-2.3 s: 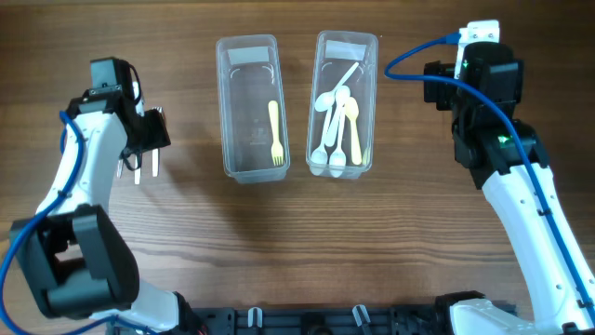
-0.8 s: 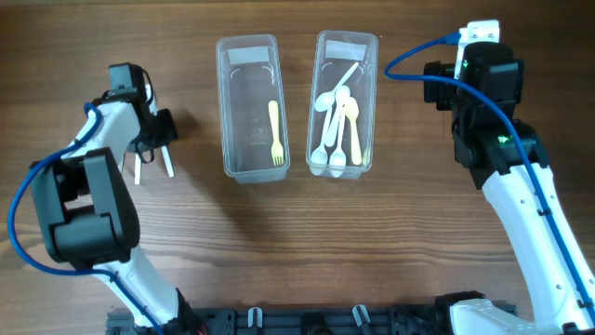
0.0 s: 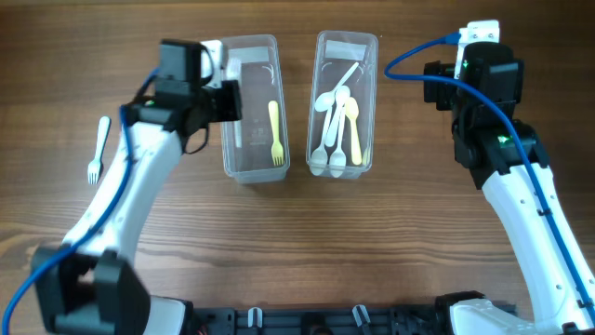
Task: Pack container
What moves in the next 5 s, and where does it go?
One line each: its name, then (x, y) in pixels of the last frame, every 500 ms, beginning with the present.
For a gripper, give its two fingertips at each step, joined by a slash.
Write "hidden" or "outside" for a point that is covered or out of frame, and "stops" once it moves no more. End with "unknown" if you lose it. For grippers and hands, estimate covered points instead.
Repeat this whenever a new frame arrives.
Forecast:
white plastic fork: (236, 101) (249, 130) stops
white plastic fork: hidden hidden (139, 149) (139, 149) (139, 149) (142, 148) (155, 127) (199, 105) (244, 120) (254, 137) (254, 137)
robot's left gripper: (237, 96)/(238, 96) (195, 98)/(220, 94) (124, 133)/(147, 127) (142, 145)/(162, 142) (134, 134)/(155, 132) (138, 140)/(155, 139) (149, 143)/(150, 143) (203, 91)/(203, 91) (240, 99)/(254, 97) (193, 94)/(230, 90) (92, 143)/(121, 133)

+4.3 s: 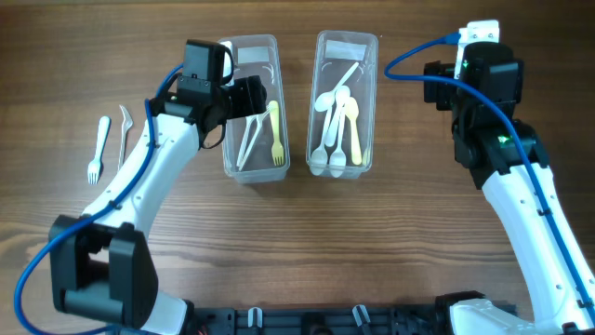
white plastic fork: (124, 140) (124, 140) (124, 140) (127, 140) (150, 127) (201, 95) (259, 110) (262, 127) stops
light blue plastic fork: (99, 151) (99, 151) (99, 151) (99, 151) (99, 151) hidden (99, 151) hidden hidden (104, 149) (113, 147)
robot's left gripper: (230, 96)/(264, 91) (119, 120)/(155, 114) (111, 150)/(136, 142) (128, 141)/(133, 140) (150, 131)/(150, 131) (218, 97)/(218, 97) (232, 98)/(265, 96) (119, 116)/(169, 109) (69, 165)/(112, 145) (101, 167)/(129, 153) (122, 176)/(148, 160)

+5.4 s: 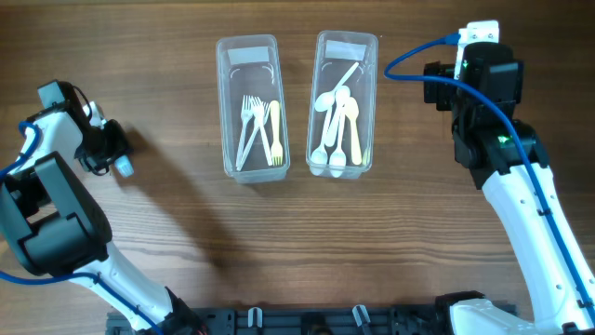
light blue plastic fork: (113, 145) (132, 144) (140, 143) (140, 143) (139, 143) (140, 141) (138, 125) (233, 94) (272, 95) stops
robot's left gripper: (117, 158)/(133, 149) (142, 147)/(150, 143) (118, 133)/(144, 117) (147, 149)/(161, 137) (137, 160)/(157, 144) (148, 145)/(148, 145) (144, 143)/(145, 143) (221, 98)/(228, 96) (198, 89)/(246, 77) (80, 119)/(127, 91) (74, 121)/(121, 92)

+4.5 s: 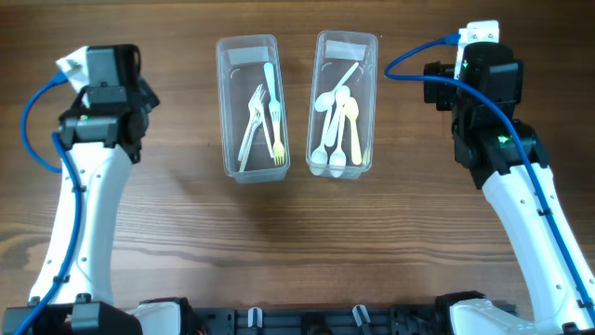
robot's left gripper: (80, 119)/(127, 91) (74, 121)/(121, 92) (74, 121)/(121, 92) (74, 122)/(121, 93) (74, 122)/(120, 93) (74, 122)/(120, 93) (74, 122)/(120, 93) (74, 122)/(120, 93) (74, 122)/(120, 93) (71, 121)/(118, 92) outside/(26, 138)
robot's right gripper: (440, 64)/(499, 60) (440, 64)/(499, 60) (442, 65)/(501, 61) (570, 116)/outside (540, 204)/outside (455, 177)/(519, 168) (424, 168)/(470, 167) (419, 172)/(466, 169) stops

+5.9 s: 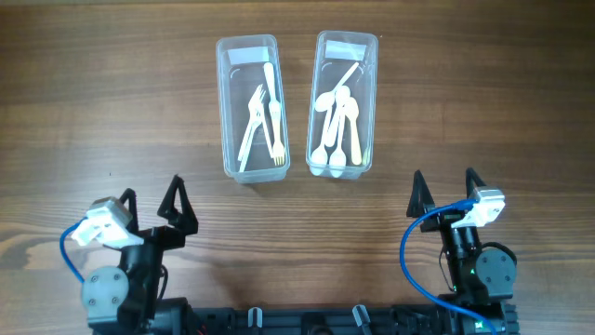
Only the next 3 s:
robot's left gripper: (131, 188)/(177, 177) (145, 188)/(187, 177) (138, 191)/(186, 182) stops

